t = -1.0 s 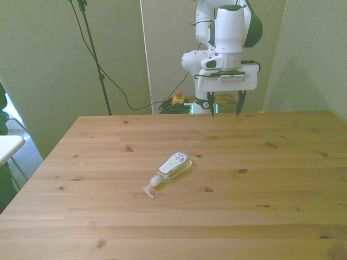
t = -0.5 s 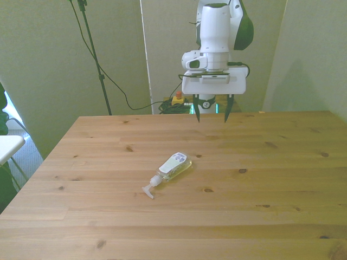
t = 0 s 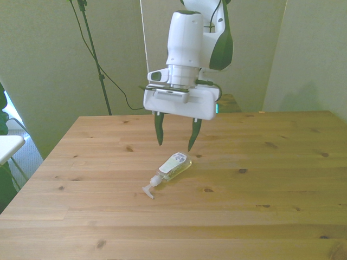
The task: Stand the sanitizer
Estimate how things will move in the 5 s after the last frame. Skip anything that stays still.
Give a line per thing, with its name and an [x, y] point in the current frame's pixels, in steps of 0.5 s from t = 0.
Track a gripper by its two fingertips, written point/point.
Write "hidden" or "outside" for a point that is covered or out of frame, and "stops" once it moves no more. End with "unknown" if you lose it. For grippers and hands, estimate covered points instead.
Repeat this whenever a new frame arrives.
clear sanitizer pump bottle: [171, 171] [171, 171] [171, 171] [171, 171] [171, 171] [170, 171] [182, 165] [195, 170] [203, 172] [203, 169] [202, 166]
robot gripper: [160, 145]/[189, 152] [140, 165]/[165, 175] [133, 182]/[157, 194] [139, 185]/[157, 195] [147, 186]/[159, 192] [150, 186]/[159, 191] [163, 172]/[173, 175] [181, 163]/[192, 167] [191, 158]/[203, 162] [194, 153]/[205, 157] [188, 153]/[209, 159]

